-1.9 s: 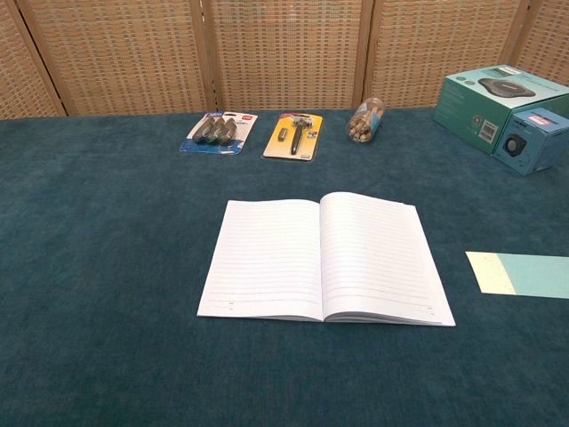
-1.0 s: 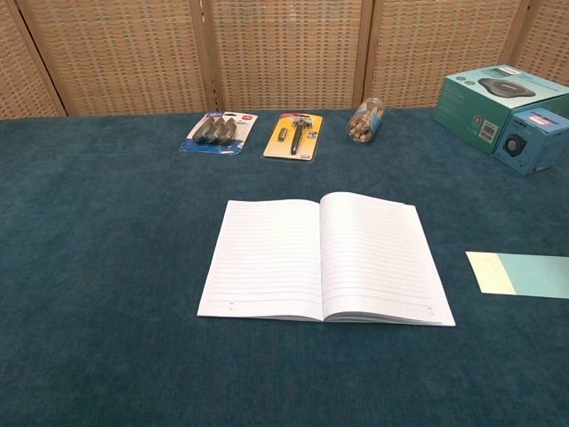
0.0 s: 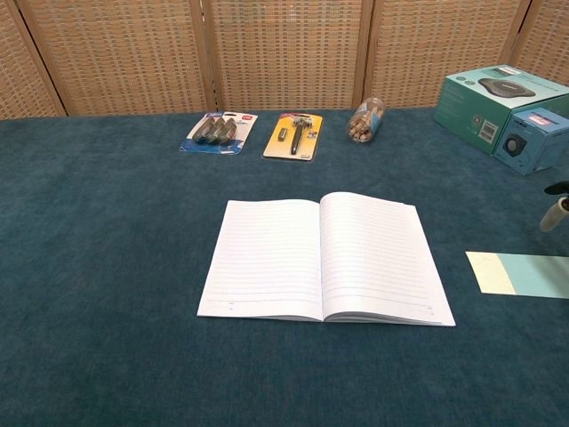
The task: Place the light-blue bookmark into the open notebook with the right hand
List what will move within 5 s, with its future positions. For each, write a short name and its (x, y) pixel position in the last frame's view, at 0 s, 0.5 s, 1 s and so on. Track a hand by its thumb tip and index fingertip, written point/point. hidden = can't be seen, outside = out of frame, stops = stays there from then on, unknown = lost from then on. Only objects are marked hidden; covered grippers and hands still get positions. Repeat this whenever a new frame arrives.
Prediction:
light-blue bookmark: (553, 276) (553, 276) (553, 276) (553, 276) (553, 276) (554, 277) (554, 278) (552, 272) (549, 236) (517, 175) (413, 136)
five-fingered robot hand: (567, 281)/(544, 229) (567, 290)/(537, 236) (567, 293)/(539, 238) (567, 297)/(538, 246) (567, 300)/(536, 250) (567, 300)/(536, 253) (567, 300)/(536, 255) (567, 293)/(536, 249) (567, 258)/(533, 214) (543, 194)/(502, 153) (445, 146)/(397, 113)

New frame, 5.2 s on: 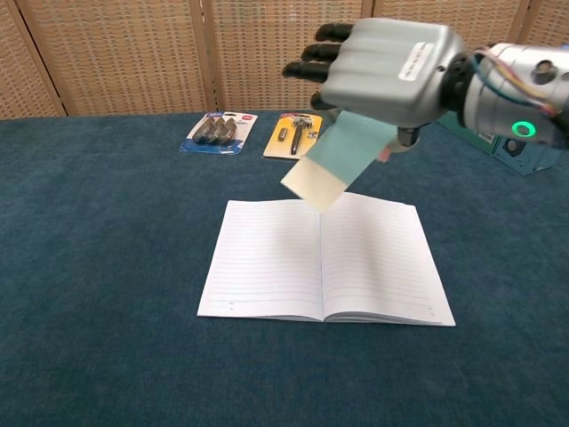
light-blue bookmark: (354, 141) (300, 186) (282, 211) (282, 221) (286, 230) (290, 255) (290, 255) (290, 255) (290, 255) (296, 256) (302, 255)
five-fingered robot hand: (384, 147)/(336, 119) (327, 185)/(269, 178) (310, 204)/(249, 214) (310, 219)/(249, 233) (311, 223)/(248, 236) (297, 209)/(227, 217) (296, 179)/(239, 180) (301, 198)/(264, 205) (316, 223)/(285, 231) (327, 226)/(299, 232) (336, 227)/(309, 231)

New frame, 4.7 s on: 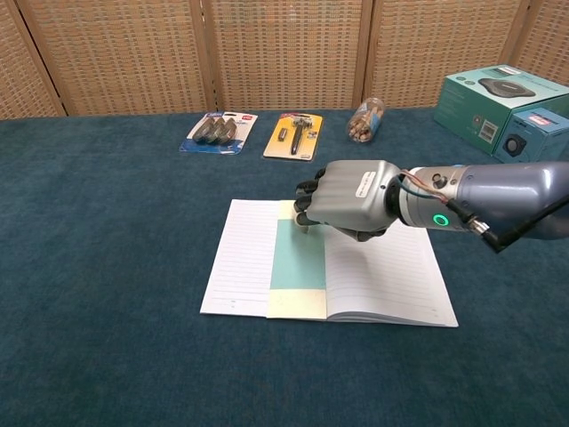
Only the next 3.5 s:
five-fingered robot hand: (333, 226)/(305, 231) (339, 228)/(312, 231) (334, 228)/(306, 234) (335, 245)/(304, 255) (337, 266)/(305, 277) (330, 263)/(302, 274) (328, 263)/(301, 273) (321, 246)/(291, 256)

